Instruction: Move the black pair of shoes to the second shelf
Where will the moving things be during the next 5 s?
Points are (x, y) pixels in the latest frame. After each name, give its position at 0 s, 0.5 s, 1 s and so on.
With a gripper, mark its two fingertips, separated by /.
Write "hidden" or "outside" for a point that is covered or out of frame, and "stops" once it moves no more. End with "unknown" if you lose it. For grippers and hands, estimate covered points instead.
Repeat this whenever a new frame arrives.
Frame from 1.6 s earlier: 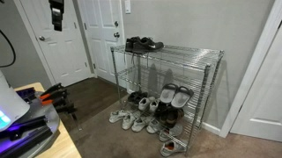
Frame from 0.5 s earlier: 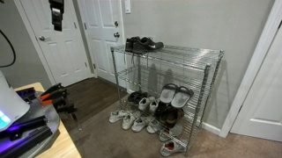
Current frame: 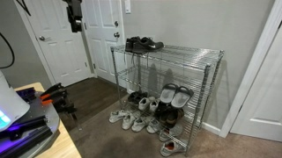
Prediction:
gripper: (78, 31)/(75, 33) (105, 43)/(100, 41) (116, 50)/(111, 46) (111, 46)/(105, 43) (103, 45)/(96, 42) (106, 42)/(99, 40) (120, 33)/(112, 34) (130, 36)/(123, 37) (140, 32)/(133, 33) (144, 36)/(139, 37) (137, 40)/(131, 40)

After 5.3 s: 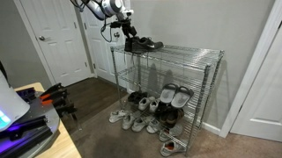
pair of black shoes: (142, 45) (142, 46) (138, 41) (133, 36) (127, 32) (118, 29) (118, 42) (127, 63) (129, 63) (134, 72) (142, 73)
gripper: (136, 40)/(130, 40) (138, 43)/(133, 42) (138, 44)/(136, 44) (131, 34)/(130, 34) (124, 26)/(123, 26) (110, 16)/(110, 17) (115, 33)/(114, 34) (126, 56)/(125, 56) (126, 57)/(125, 57) (132, 67)/(130, 67) (140, 69)/(139, 69)

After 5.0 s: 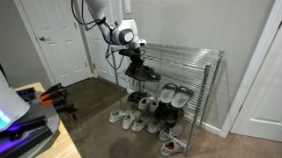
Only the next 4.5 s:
pair of black shoes: (142, 73) (145, 76) (147, 79) (147, 78) (148, 77) (146, 80) stops
gripper: (140, 69)/(139, 69) (144, 72)/(143, 71) (143, 76)/(142, 75) (144, 72)/(143, 72) (144, 72)/(143, 71) (146, 73)/(142, 71) (143, 68)/(136, 64) (136, 62)/(129, 59) (132, 64)/(125, 61) (128, 60)/(121, 58)

